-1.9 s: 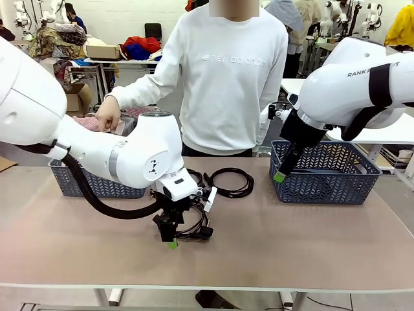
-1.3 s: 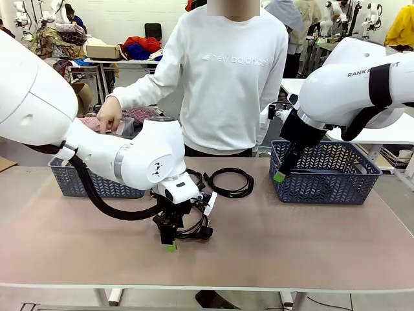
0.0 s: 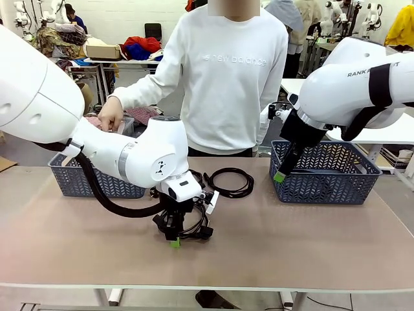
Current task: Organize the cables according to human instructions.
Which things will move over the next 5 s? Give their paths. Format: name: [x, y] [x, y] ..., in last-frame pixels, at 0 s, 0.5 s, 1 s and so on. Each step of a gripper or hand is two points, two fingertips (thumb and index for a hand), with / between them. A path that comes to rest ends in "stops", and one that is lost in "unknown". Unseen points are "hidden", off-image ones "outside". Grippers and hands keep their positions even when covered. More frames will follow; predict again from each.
coiled black power cord: [183, 222] [183, 223] [183, 218] [184, 200] [175, 169] [173, 159] [173, 154] [161, 149] [137, 143] [119, 142] [116, 151]
hand on the left: [115, 132]/[105, 137] [122, 124]/[112, 132] [131, 113]/[122, 124] outside [185, 154]/[179, 161] [185, 154]/[180, 162] [185, 154]/[180, 163] [184, 157]/[180, 165] [184, 160]/[179, 167] stops
hand on the right: [254, 157]/[256, 166] [254, 157]/[256, 166] [254, 158]/[256, 166] [256, 159]/[258, 167] [259, 159]/[262, 168] [261, 160]/[263, 168] [261, 160]/[264, 168] [261, 160]/[264, 168] [262, 160]/[264, 168] [261, 160]/[264, 168] [258, 160]/[260, 168]
robot's left gripper: [177, 243]/[180, 235] [178, 236]/[178, 235] [177, 237]/[179, 233] [181, 218]/[182, 214] [171, 182]/[172, 178] [168, 163]/[169, 160] [170, 165]/[170, 162] [160, 160]/[161, 157] [130, 150]/[131, 147] [113, 151]/[114, 148] [110, 156]/[111, 153]

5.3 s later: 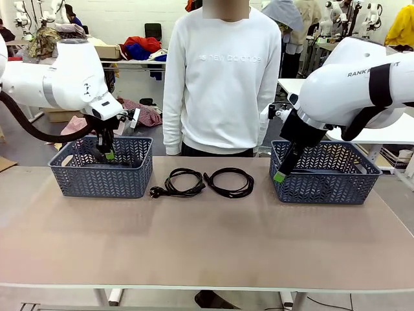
coiled black power cord: [115, 159] [114, 171] stops
hand on the right: [254, 159]/[256, 168] [248, 159]/[250, 167] [248, 159]/[250, 167] [254, 159]/[256, 167] [257, 160]/[259, 168] [254, 161]/[257, 168] [255, 162]/[258, 170] [255, 164]/[259, 171] [272, 156]/[278, 164] [294, 146]/[302, 155] [315, 136]/[325, 145]
robot's left gripper: [109, 159]/[112, 151] [106, 157]/[110, 142] [104, 154]/[109, 138] [106, 154]/[110, 139] [109, 154]/[114, 138] [136, 162]/[138, 145] [151, 184]/[154, 165] [151, 197]/[154, 177] stops

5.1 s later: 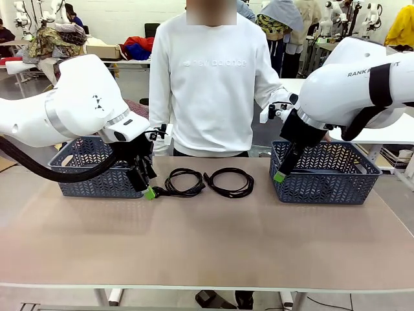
hand on the right: [320, 134]/[330, 143] [309, 138]/[318, 147] [309, 138]/[320, 149] [310, 139]/[322, 150] [311, 141]/[322, 151] [309, 141]/[320, 151] [308, 140]/[319, 151] [308, 140]/[318, 150] [307, 139]/[317, 150] stops
robot's right gripper: [286, 164]/[277, 180] [286, 164]/[277, 180] [269, 163]/[257, 176] [252, 164]/[239, 177] [248, 166]/[234, 179] [248, 166]/[235, 178] [242, 172]/[228, 184] [232, 177]/[217, 188] [228, 177]/[212, 188] [229, 180]/[213, 190] [229, 182]/[212, 191]

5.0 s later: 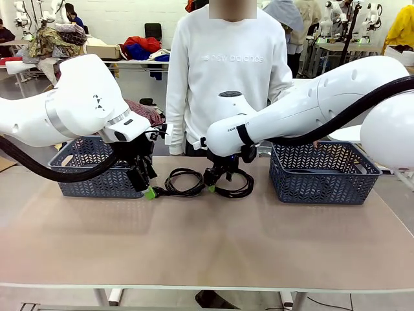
coiled black cable: [230, 183] [230, 182] [231, 182] [231, 181] [234, 179] [240, 160] [248, 143] [264, 136] [282, 137] [287, 139] [288, 139]
robot's right gripper: [229, 182]/[212, 191] [226, 184]/[214, 191] [220, 189]/[217, 190] [219, 188]/[217, 189] [222, 185]/[220, 186] [225, 168]/[223, 169] [236, 149]/[233, 150] [260, 145]/[259, 146] [286, 149]/[286, 151] stops

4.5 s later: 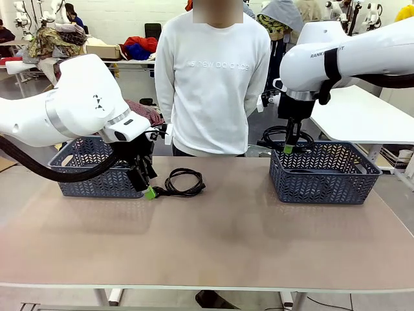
coiled black cable: [287, 139] [288, 139] [300, 141] [314, 144] [313, 151] [312, 161] [312, 176] stops
robot's right gripper: [287, 151]/[287, 152] [288, 151]/[288, 152] [300, 150]/[300, 152] [317, 157]/[318, 158] [317, 163]/[317, 165] [315, 160]/[317, 167] [316, 152]/[320, 165] [317, 151]/[321, 165] [316, 150]/[320, 165] [315, 147]/[319, 162] [313, 144]/[314, 160]

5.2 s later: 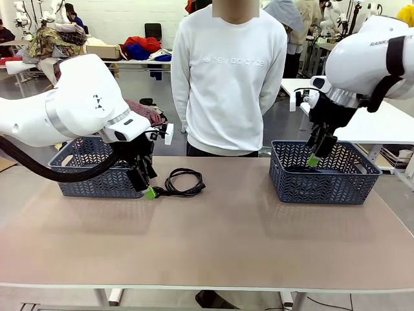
hand on the left: outside outside [189, 159]/[183, 167] outside [125, 131]/[115, 139] [128, 133]/[119, 142] [129, 134]/[120, 143] [129, 134]/[121, 143] [129, 134]/[120, 144] [126, 134]/[117, 143] [124, 133]/[115, 143]
robot's left gripper: [152, 196]/[155, 177] [152, 196]/[155, 177] [152, 196]/[155, 177] [152, 196]/[155, 177] [152, 196]/[155, 177] [152, 196]/[155, 177] [152, 196]/[155, 177] [160, 194]/[162, 175] [177, 190]/[175, 172] [180, 189]/[178, 170] [181, 189]/[180, 171]
robot's right gripper: [309, 149]/[310, 165] [301, 160]/[301, 176] stops

